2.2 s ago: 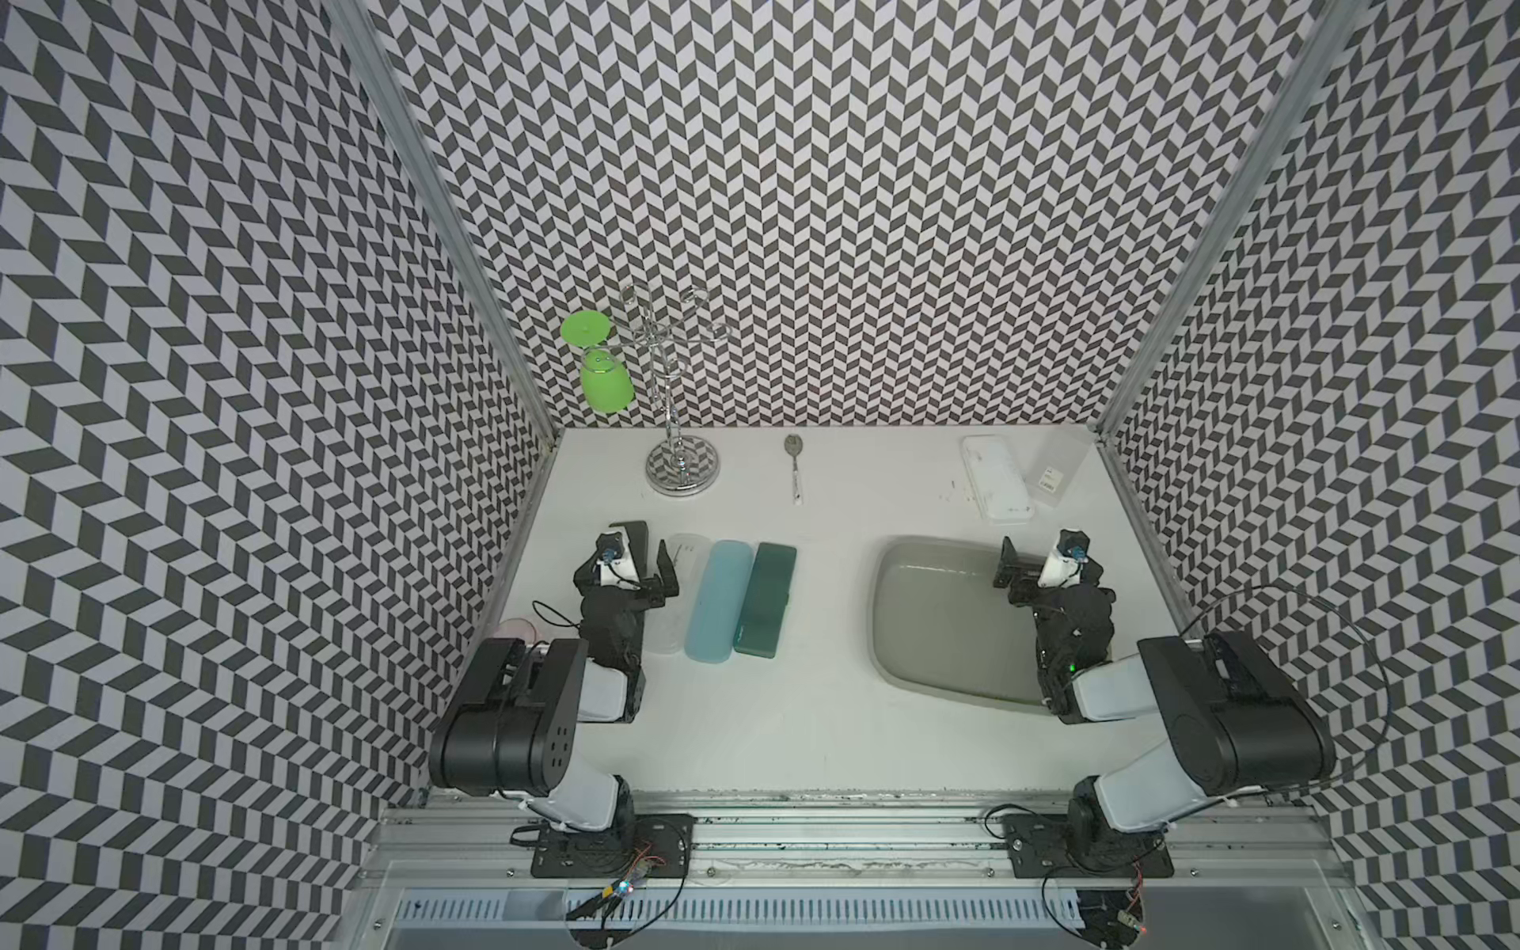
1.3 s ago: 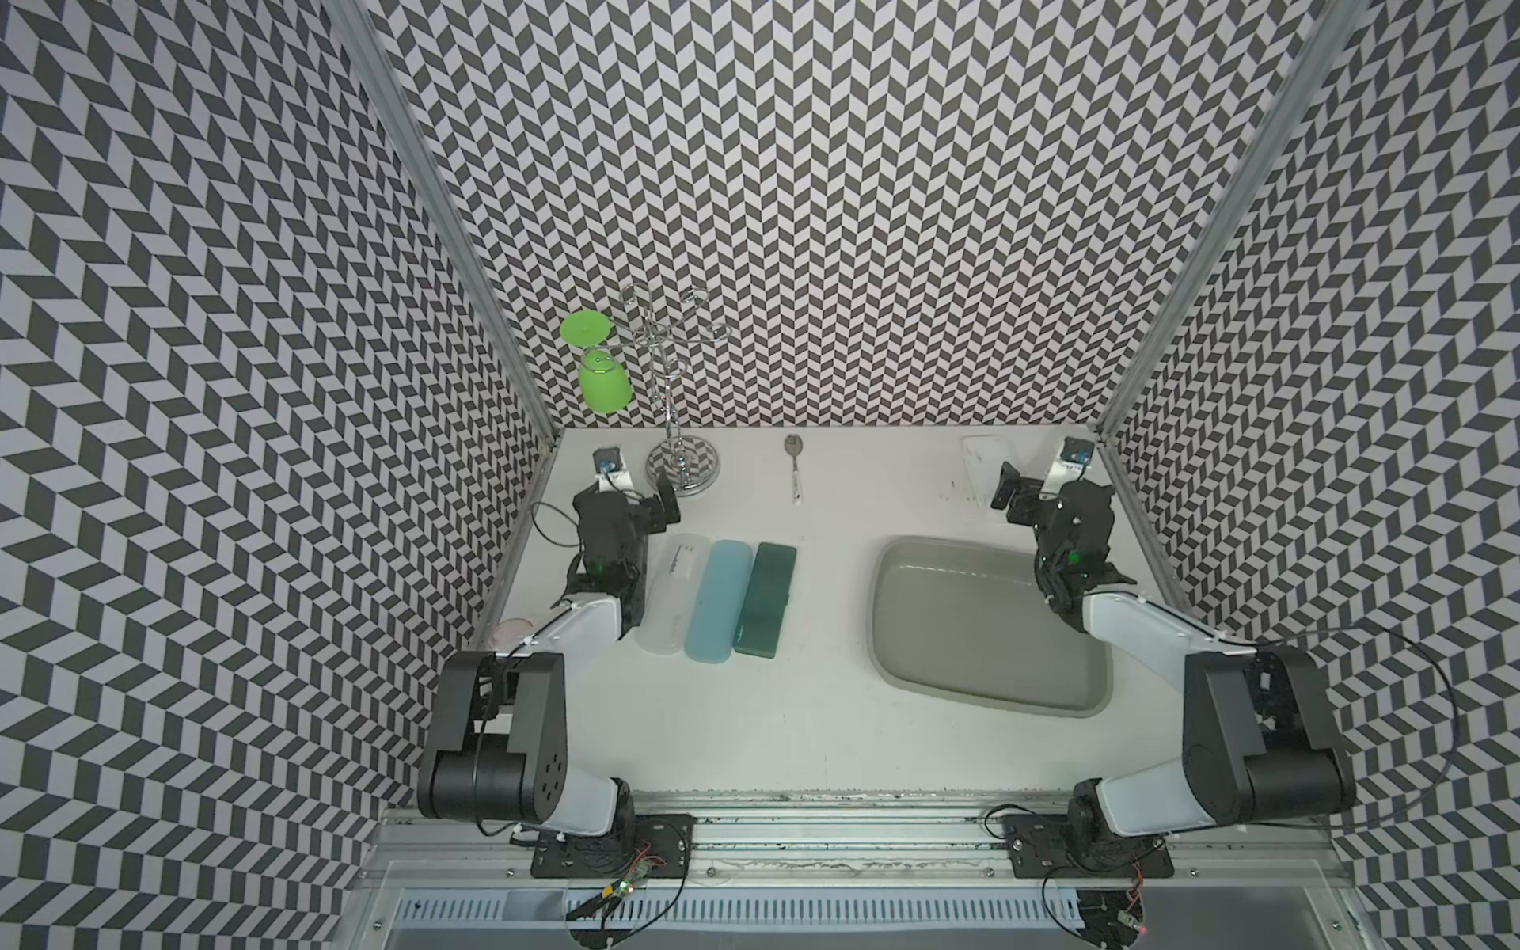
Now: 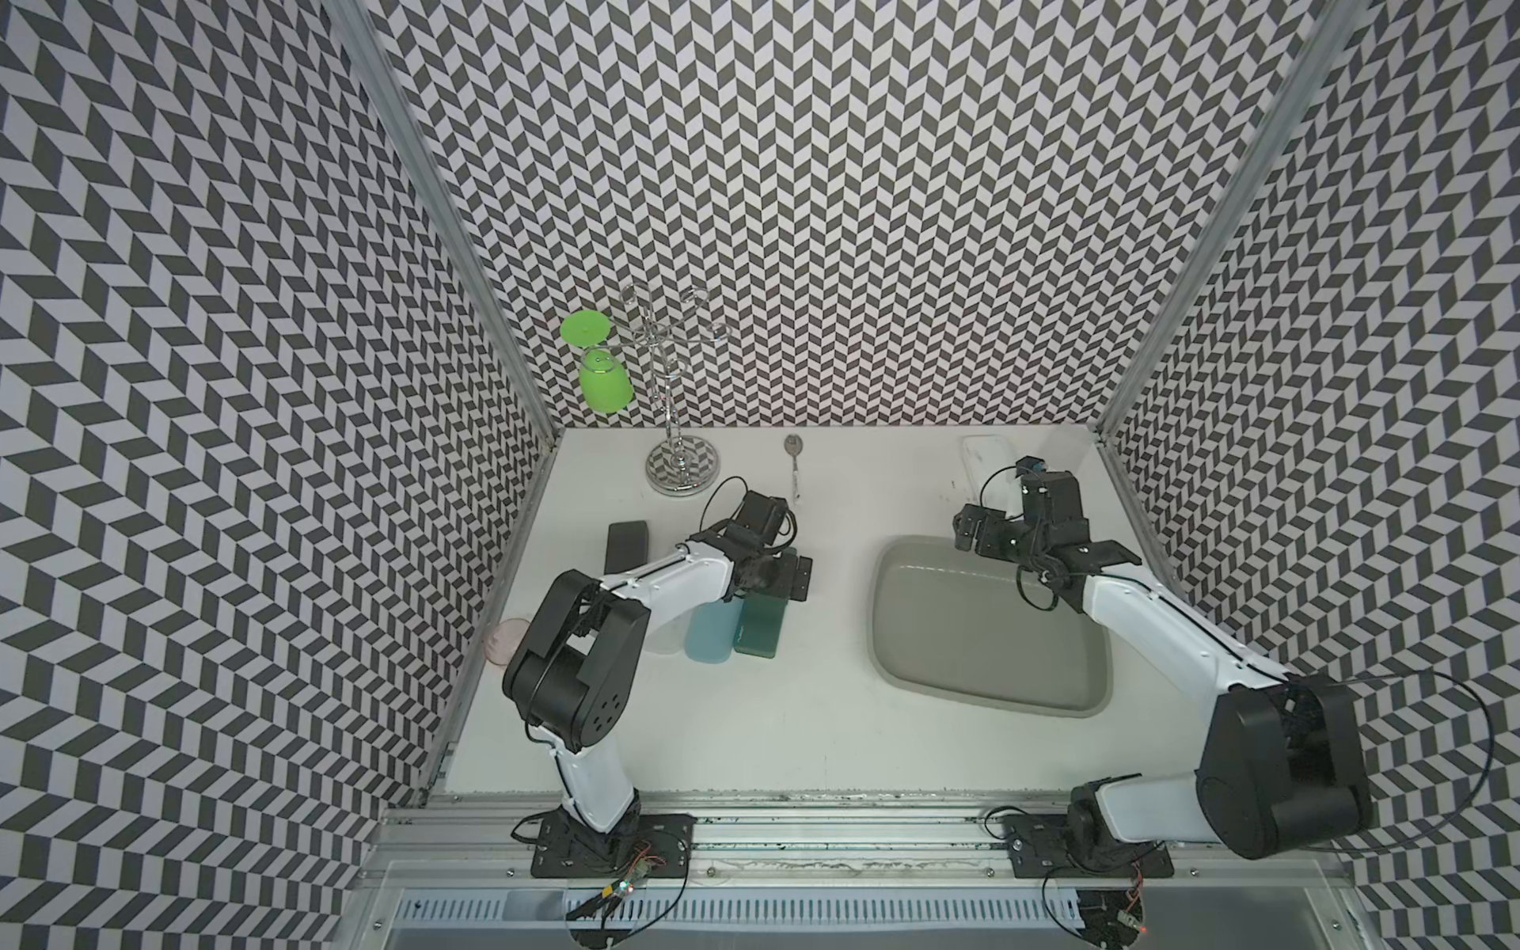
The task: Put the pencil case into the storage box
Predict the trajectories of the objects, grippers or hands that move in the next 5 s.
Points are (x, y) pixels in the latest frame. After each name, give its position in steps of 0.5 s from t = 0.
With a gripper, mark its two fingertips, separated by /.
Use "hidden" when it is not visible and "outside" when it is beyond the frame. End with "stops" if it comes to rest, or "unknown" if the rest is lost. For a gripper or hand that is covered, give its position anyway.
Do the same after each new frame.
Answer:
dark green pencil case: (765, 598) (763, 598) (762, 597) (760, 596) (772, 600) (782, 603) (815, 588) (888, 549) (910, 622) (919, 621) (929, 620)
robot's left gripper: (758, 574)/(808, 582) (738, 593)/(790, 601) (756, 593)/(807, 604) (732, 590)/(787, 601) (752, 598)/(807, 610) (760, 598)/(813, 612) (770, 578)/(810, 589) (867, 537)/(912, 546) (889, 621)/(936, 633) (880, 602)/(938, 614) (788, 543)/(851, 551)
robot's right gripper: (956, 520)/(1012, 531) (955, 534)/(1010, 545) (955, 537)/(1011, 548) (957, 537)/(1013, 547) (957, 541)/(1013, 550) (958, 543)/(1015, 552) (967, 541)/(1025, 552) (1014, 532)/(1075, 552) (1026, 560)/(1089, 582) (1023, 566)/(1086, 587) (995, 569)/(1051, 585)

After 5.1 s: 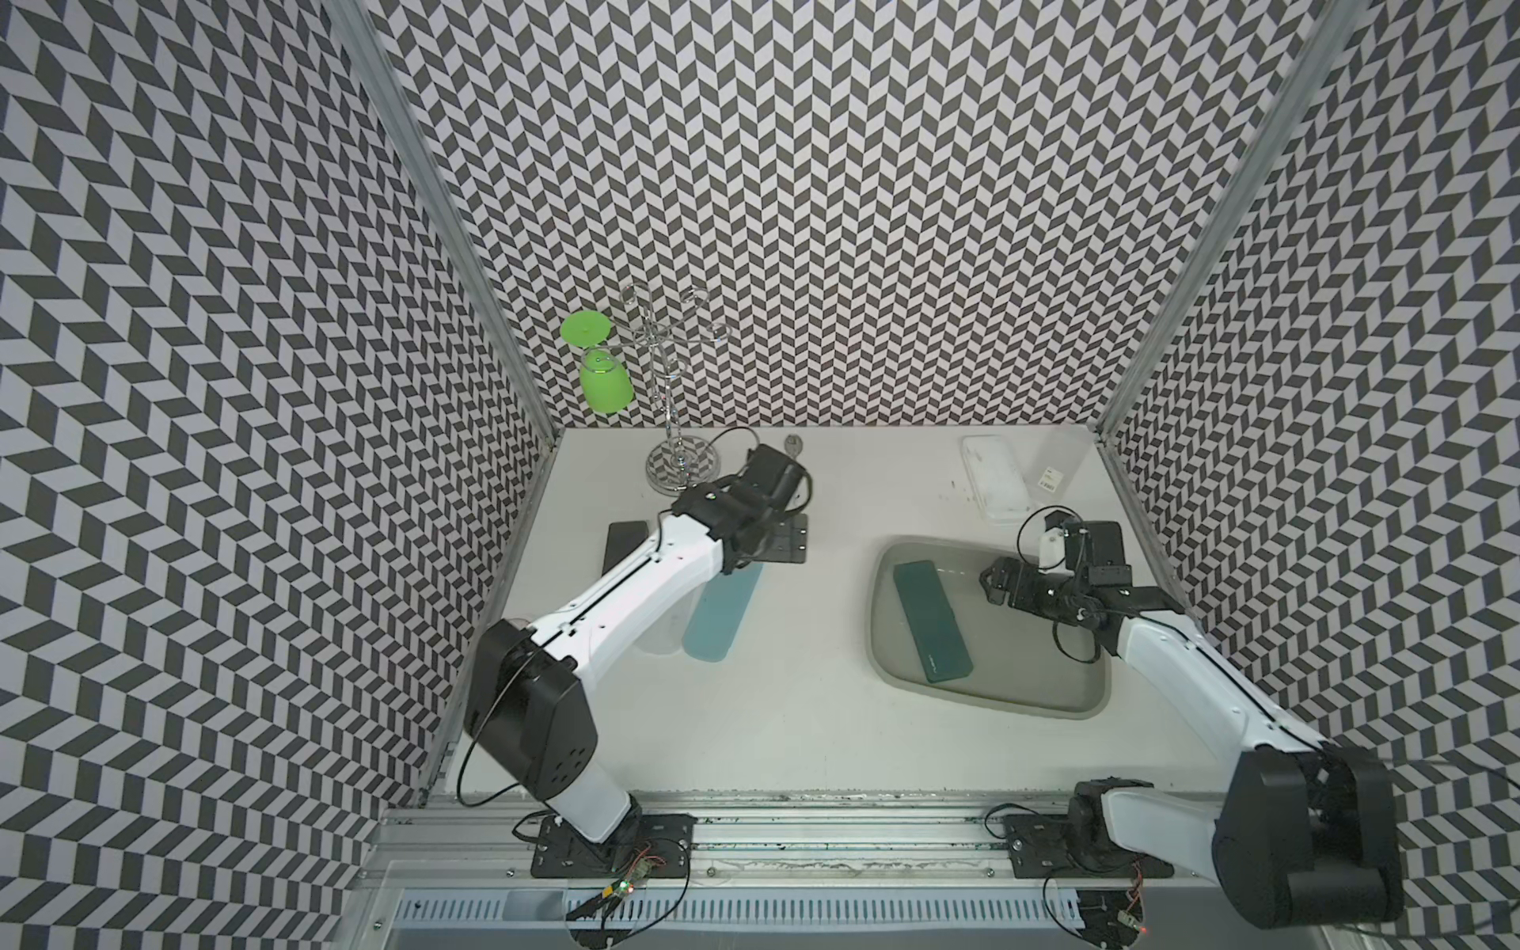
light blue pencil case: (722, 601) (722, 601) (722, 601) (722, 601) (725, 599) (728, 599) (730, 600) (732, 601) (733, 601) (777, 603) (849, 607)
robot's left gripper: (733, 538)/(796, 542) (683, 577)/(742, 582) (675, 579)/(733, 583) (681, 579)/(738, 587) (697, 585)/(750, 597) (711, 588)/(757, 601) (722, 561)/(767, 570) (704, 599)/(757, 612) (714, 596)/(757, 604) (732, 575)/(775, 584) (850, 548)/(898, 554)
robot's right gripper: (982, 577)/(1033, 592) (937, 612)/(978, 626) (902, 606)/(937, 616) (893, 604)/(926, 620) (899, 595)/(937, 611) (912, 589)/(951, 606) (949, 560)/(989, 580) (950, 569)/(990, 589) (953, 576)/(993, 595) (954, 574)/(995, 593) (986, 557)/(1029, 579)

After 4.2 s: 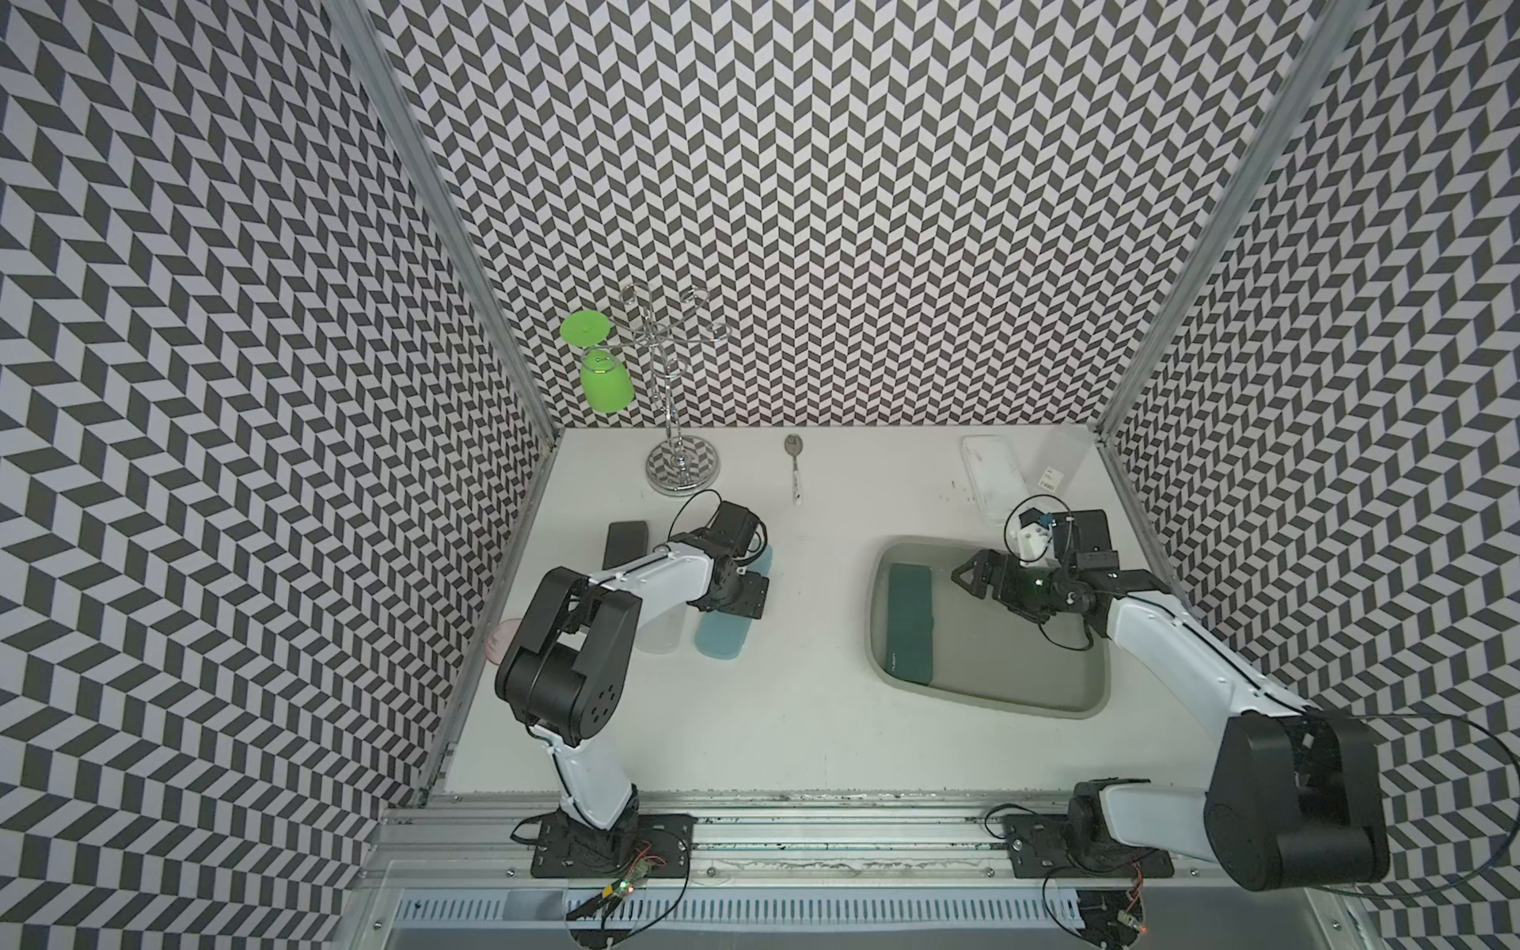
light blue pencil case: (734, 601) (806, 605) (878, 609) (950, 613) (955, 622) stops
robot's left gripper: (714, 597)/(757, 605) (772, 540)/(818, 549) (892, 583)/(940, 587) (929, 611)/(978, 609) (927, 614)/(987, 611) (910, 599)/(972, 598) (713, 532)/(773, 526) (662, 559)/(721, 555) (642, 573)/(699, 569) (645, 585)/(700, 583) (655, 590)/(705, 588)
robot's right gripper: (953, 576)/(993, 594) (960, 570)/(1001, 590) (1004, 554)/(1050, 576) (1013, 569)/(1062, 594) (1013, 574)/(1063, 598) (1013, 574)/(1063, 599) (983, 603)/(1029, 630) (954, 610)/(994, 638) (937, 595)/(978, 620) (940, 590)/(981, 615) (942, 582)/(984, 606)

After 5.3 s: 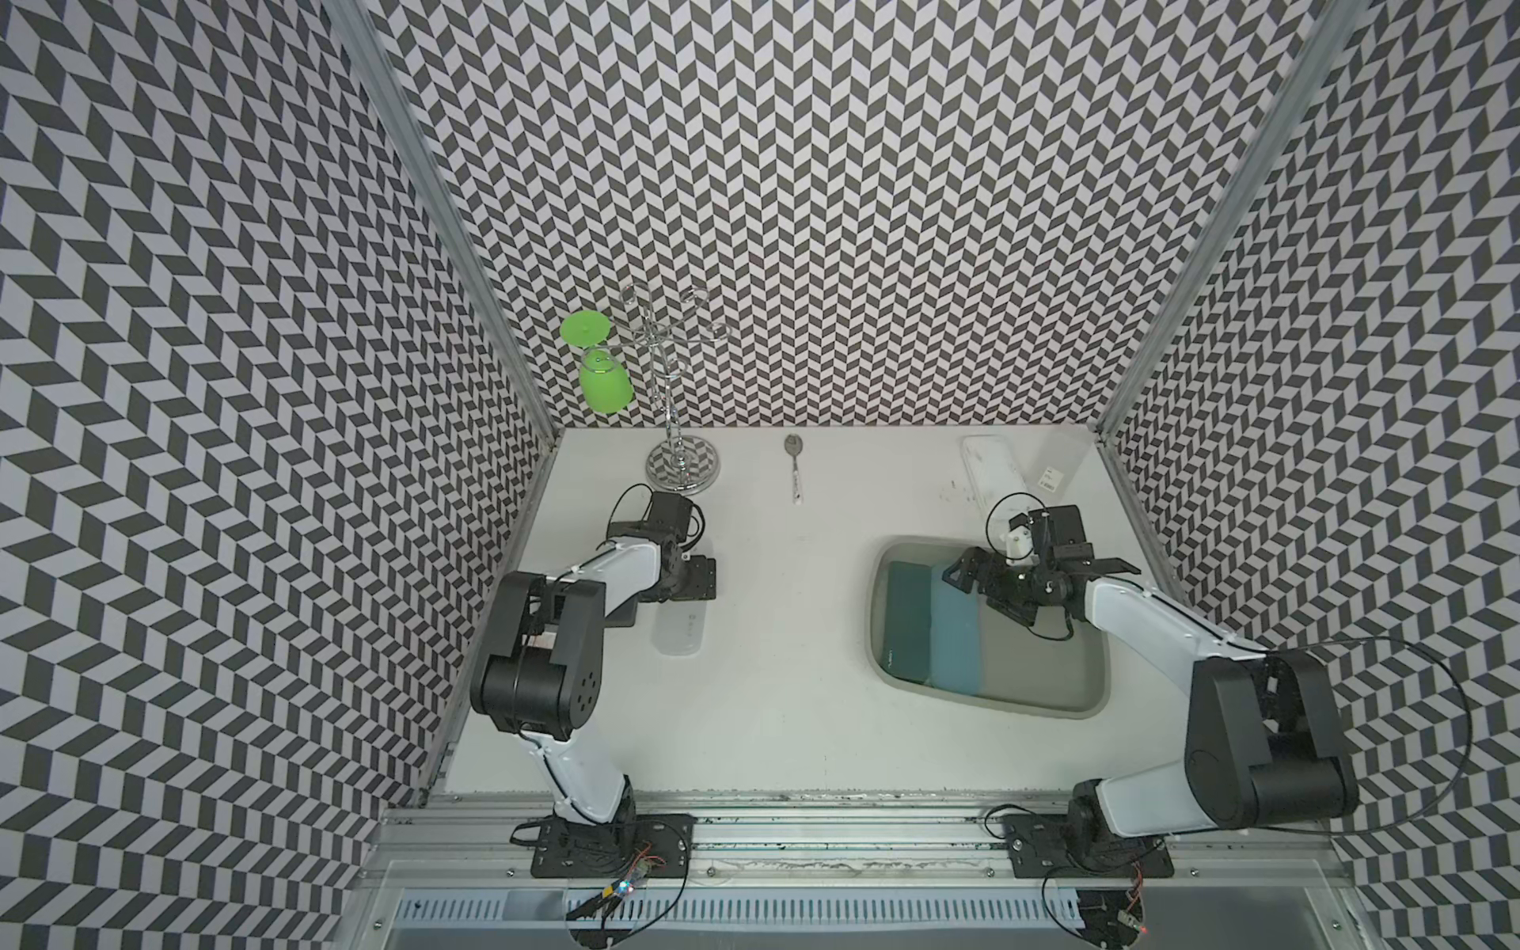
frosted translucent pencil case: (684, 596) (696, 589) (793, 549) (938, 575) (918, 602) (905, 613) stops
robot's left gripper: (666, 591)/(710, 589) (679, 584)/(724, 582) (777, 536)/(824, 535) (920, 564)/(969, 559) (891, 602)/(939, 604) (875, 596)/(933, 601) (864, 548)/(927, 552) (632, 532)/(692, 531) (602, 541)/(657, 541) (589, 553)/(643, 548) (603, 559)/(647, 554)
robot's right gripper: (945, 576)/(987, 601) (958, 566)/(1001, 592) (990, 549)/(1032, 578) (1015, 559)/(1058, 591) (1013, 572)/(1057, 603) (1010, 578)/(1053, 608) (1001, 587)/(1041, 617) (976, 594)/(1016, 623) (967, 575)/(1008, 602) (967, 566)/(1009, 593) (969, 557)/(1012, 583)

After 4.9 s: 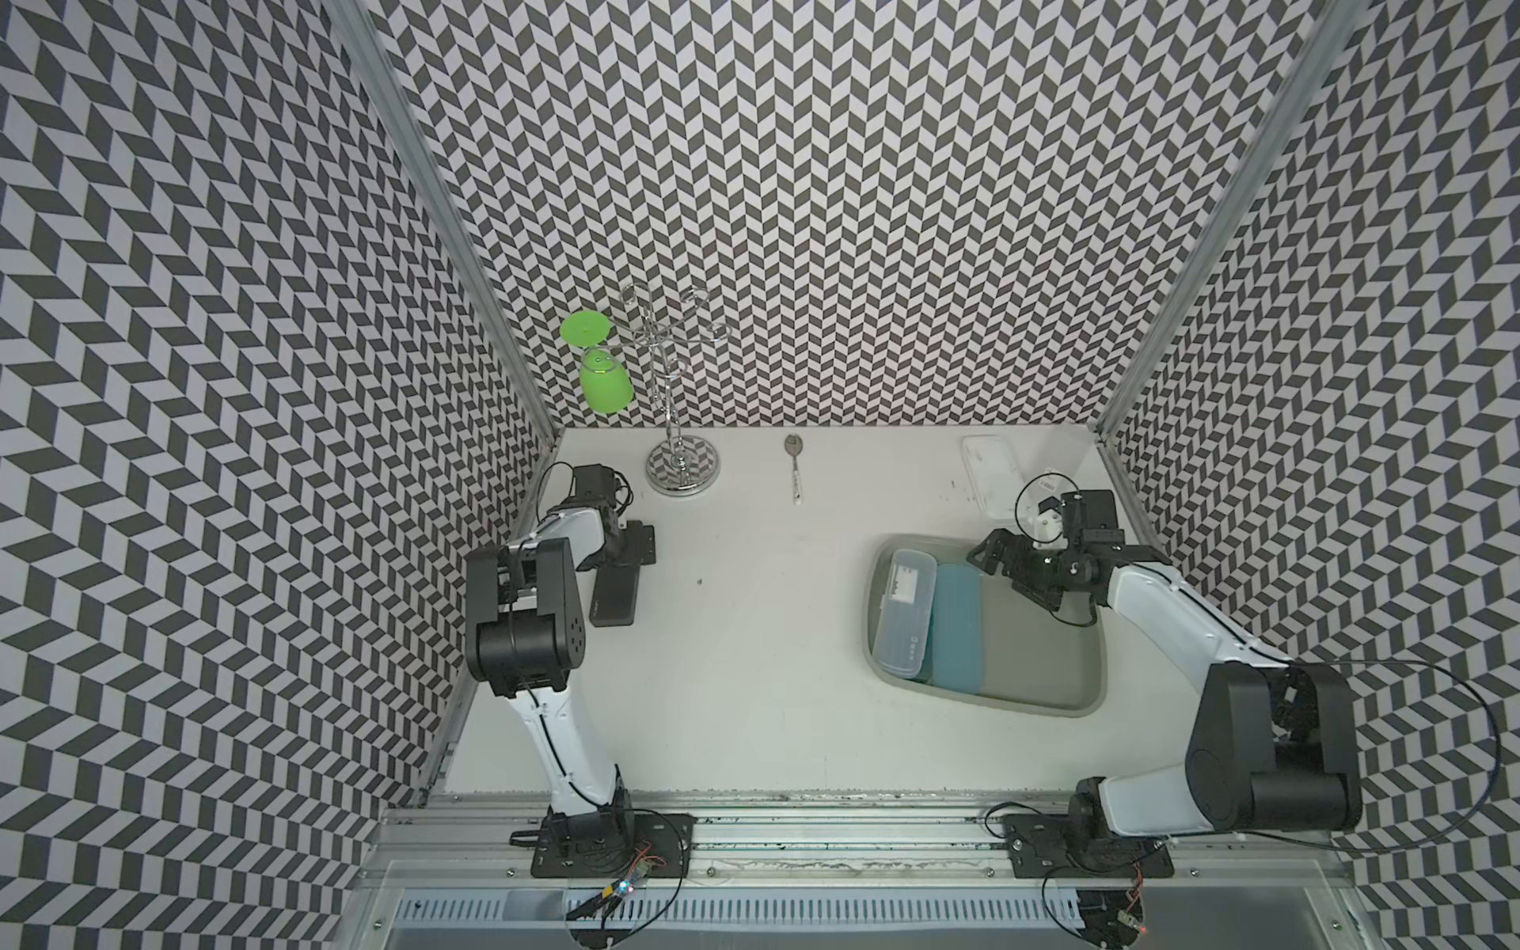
dark green pencil case: (905, 620) (905, 620) (905, 620) (890, 618) (825, 610) (781, 610) (746, 613) stops
light blue pencil case: (955, 627) (955, 627) (955, 627) (940, 623) (875, 613) (831, 611) (796, 613) stops
frosted translucent pencil case: (903, 613) (903, 613) (903, 613) (887, 611) (823, 605) (778, 605) (741, 608) stops
black pencil case: (620, 572) (622, 572) (628, 572) (646, 570) (670, 549) (728, 550) (796, 558) (838, 606) stops
gray storage box: (986, 625) (986, 625) (986, 625) (969, 619) (898, 606) (851, 604) (812, 606) stops
robot's left gripper: (599, 559)/(647, 554) (607, 559)/(645, 553) (614, 559)/(651, 551) (633, 559)/(670, 550) (655, 538)/(693, 532) (719, 528)/(758, 525) (784, 536)/(825, 534) (820, 584)/(862, 583) (817, 591)/(864, 586) (805, 554)/(861, 549) (700, 499)/(758, 489)
robot's right gripper: (968, 557)/(1011, 584) (1032, 539)/(1084, 571) (1063, 574)/(1120, 607) (1027, 592)/(1079, 622) (940, 587)/(989, 609) (893, 575)/(939, 596) (873, 584)/(917, 602) (920, 575)/(963, 596) (920, 581)/(964, 600) (918, 559)/(961, 577) (896, 523)/(942, 539)

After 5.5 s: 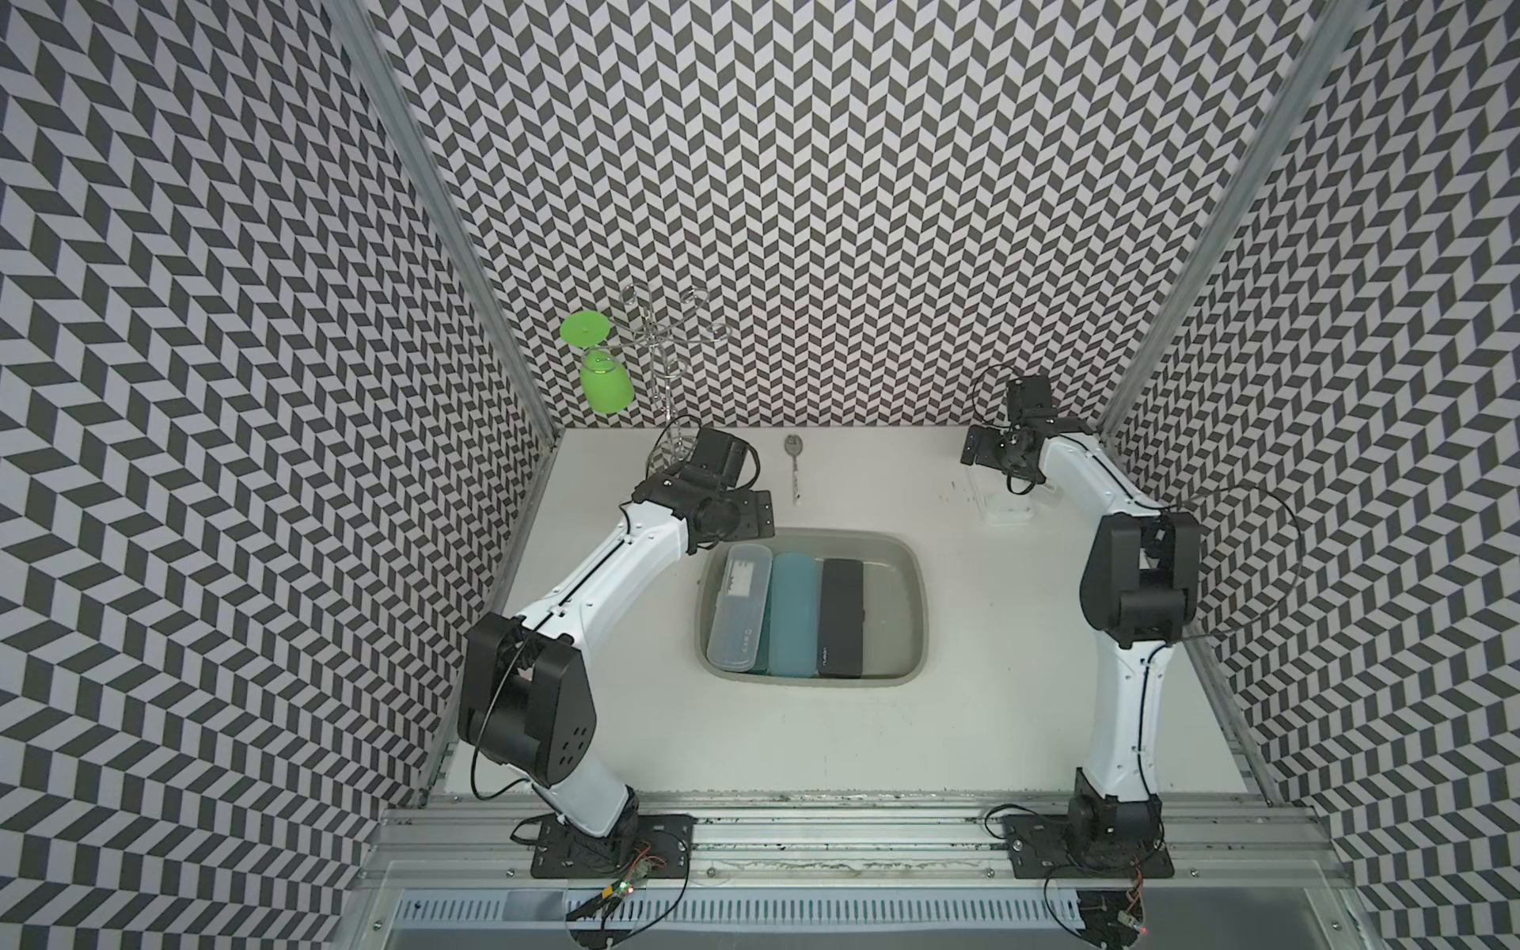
robot's left gripper: (708, 525)/(764, 518) (694, 534)/(749, 529) (710, 535)/(764, 531) (865, 573)/(883, 574) (886, 593)/(899, 593) (873, 601)/(886, 602) (865, 602)/(877, 603) (859, 594)/(875, 596) (820, 500)/(859, 500) (739, 545)/(777, 544) (738, 538)/(777, 537)
robot's right gripper: (967, 451)/(1018, 465) (980, 478)/(1034, 484) (986, 479)/(1038, 485) (979, 480)/(1031, 487) (975, 491)/(1027, 499) (943, 504)/(996, 512) (893, 561)/(944, 564) (903, 551)/(954, 554) (972, 483)/(1023, 491) stops

